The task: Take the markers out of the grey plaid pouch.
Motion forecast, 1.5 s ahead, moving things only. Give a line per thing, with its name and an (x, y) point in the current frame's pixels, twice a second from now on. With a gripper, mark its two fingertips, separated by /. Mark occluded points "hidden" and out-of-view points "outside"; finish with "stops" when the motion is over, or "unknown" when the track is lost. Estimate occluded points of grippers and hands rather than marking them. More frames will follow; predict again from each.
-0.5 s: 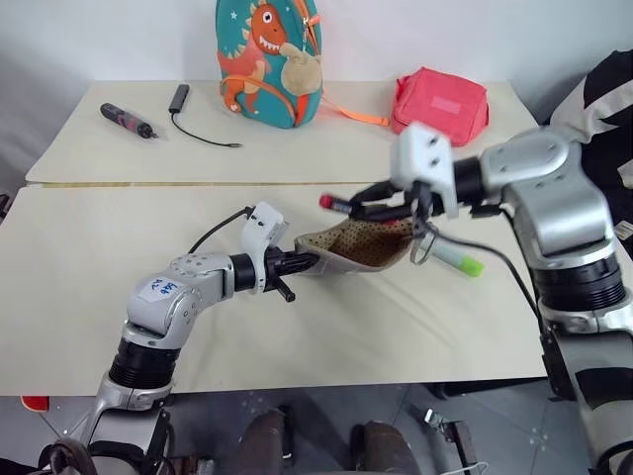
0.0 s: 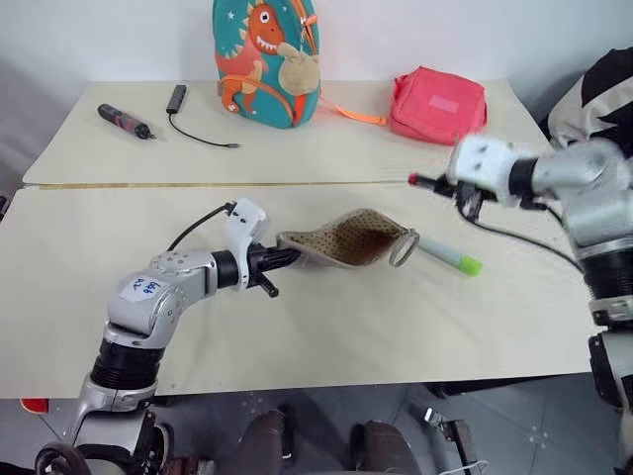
grey plaid pouch: (345, 239) (302, 232) (258, 224) (208, 215)
black marker with red cap: (444, 188) (452, 200) (460, 211) (466, 221)
left gripper: (301, 251)/(301, 254) (257, 247)/(258, 250) (213, 244)/(215, 247) (164, 239)/(167, 242)
right gripper: (433, 189)/(437, 180) (395, 213)/(404, 196) (357, 238)/(371, 211) (323, 268)/(342, 236)

